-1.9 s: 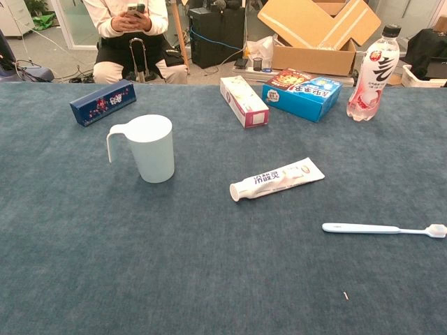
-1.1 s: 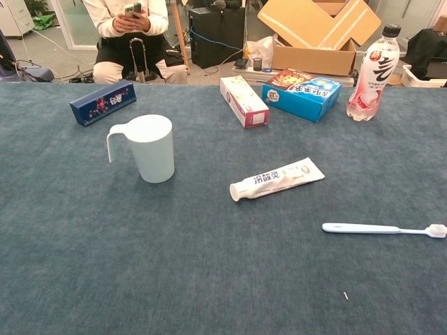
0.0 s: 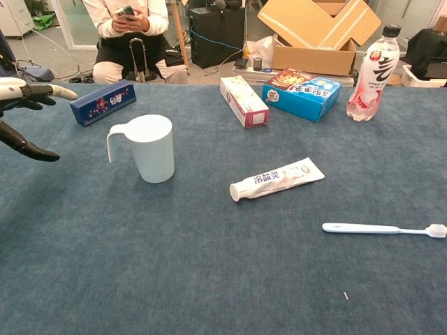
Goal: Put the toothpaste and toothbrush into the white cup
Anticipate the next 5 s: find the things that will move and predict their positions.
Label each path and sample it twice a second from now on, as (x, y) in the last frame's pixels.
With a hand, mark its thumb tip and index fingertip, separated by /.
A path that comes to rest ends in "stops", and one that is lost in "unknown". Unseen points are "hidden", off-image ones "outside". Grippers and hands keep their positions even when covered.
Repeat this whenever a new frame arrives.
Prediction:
white plastic cup: (150, 147) (150, 147) (150, 147) (150, 147) (150, 147) (150, 147) (148, 145) (141, 144) (150, 146) (170, 146) (191, 149)
left robot hand: (59, 158)/(76, 97) (87, 161)/(102, 120) (107, 164)/(117, 131) (117, 165)/(123, 138) (125, 165)/(125, 145) (133, 161)/(126, 147) (135, 158)/(119, 148) (138, 159)/(112, 147) (148, 161)/(120, 149) (167, 162)/(138, 150) (188, 166)/(159, 152)

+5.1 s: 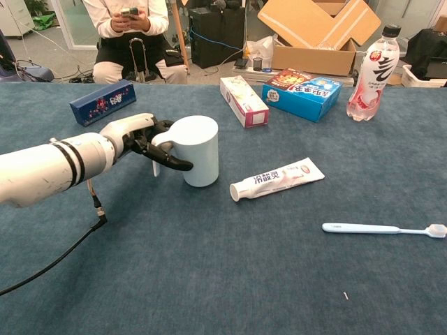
white plastic cup: (195, 149) (211, 147) (217, 148) stops
left robot hand: (192, 167)/(163, 152) (206, 166)/(182, 153) (208, 171)/(195, 158) (203, 172)/(197, 149) (191, 169)/(186, 131) (160, 165)/(158, 114) (99, 156)/(110, 91) (21, 165)/(44, 87) outside outside outside
right robot hand: outside outside outside outside outside outside outside (420, 141)/(386, 116) (368, 156)/(345, 131) (325, 169)/(307, 145) (296, 177)/(281, 156)

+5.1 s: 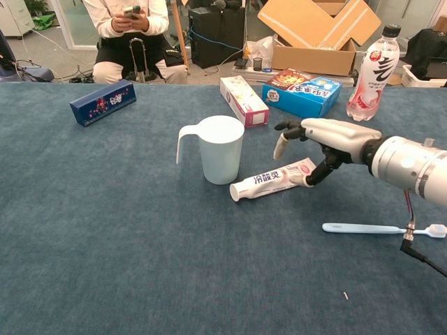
white toothpaste tube: (278, 179) (278, 179) (281, 179) (298, 179) (318, 179) (310, 179) (310, 180) (310, 180) (312, 180) (322, 176) (338, 161)
right robot hand: (291, 179)/(276, 158) (276, 186)/(264, 168) (275, 188)/(268, 172) (291, 187)/(286, 171) (311, 186)/(306, 169) (301, 188)/(291, 170) (294, 188)/(281, 169) (286, 190)/(275, 173) (287, 190)/(282, 172) (298, 181)/(294, 163) (320, 161)/(316, 140)

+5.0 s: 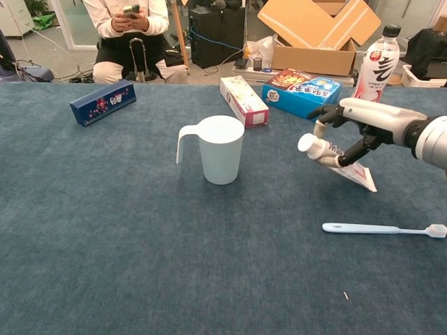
white toothpaste tube: (338, 161) (340, 141) (336, 112) (317, 50) (268, 21) (242, 47) (230, 72) (227, 93) (223, 109) (224, 122) (221, 130)
right robot hand: (320, 161)/(316, 140) (334, 136)/(332, 114) (337, 105)/(336, 80) (320, 39)/(322, 19) (274, 3)/(276, 0) (241, 31)/(243, 8) (228, 56)/(229, 33) (223, 77)/(224, 55) (219, 94)/(220, 72) (220, 109)/(219, 86) (218, 119)/(216, 96)

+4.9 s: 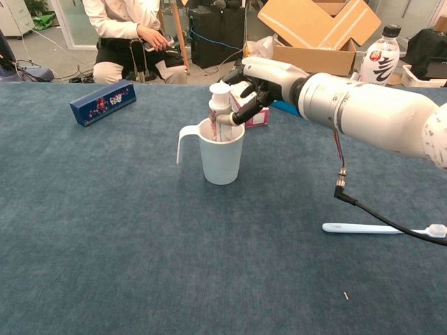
white toothpaste tube: (221, 129) (219, 131) (214, 130) (211, 130) stops
right robot hand: (218, 119)/(216, 96) (216, 120)/(213, 97) (210, 120)/(207, 98) (207, 120)/(204, 97) (208, 120)/(203, 95) (210, 120)/(203, 87) (219, 124)/(213, 72) (267, 112)/(256, 65) (384, 165)/(371, 130) (410, 214)/(400, 186) (389, 230)/(382, 208)

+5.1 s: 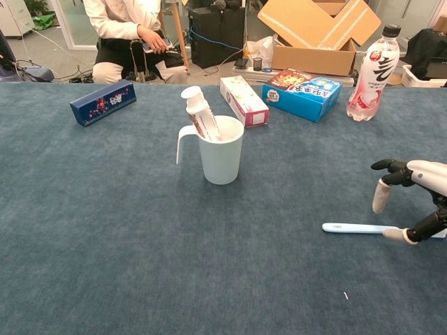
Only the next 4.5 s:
light blue toothbrush: (383, 230) (383, 230) (383, 230) (383, 230) (383, 230) (383, 230) (384, 230) (388, 224) (390, 207) (383, 177)
right robot hand: (384, 232)/(377, 211) (363, 230)/(356, 215) (354, 232)/(348, 219) (352, 236)/(347, 222) (351, 235)/(346, 224) (350, 237)/(346, 225) (350, 237)/(347, 225) (355, 227)/(352, 215) (360, 204)/(358, 192) (357, 171)/(355, 160)

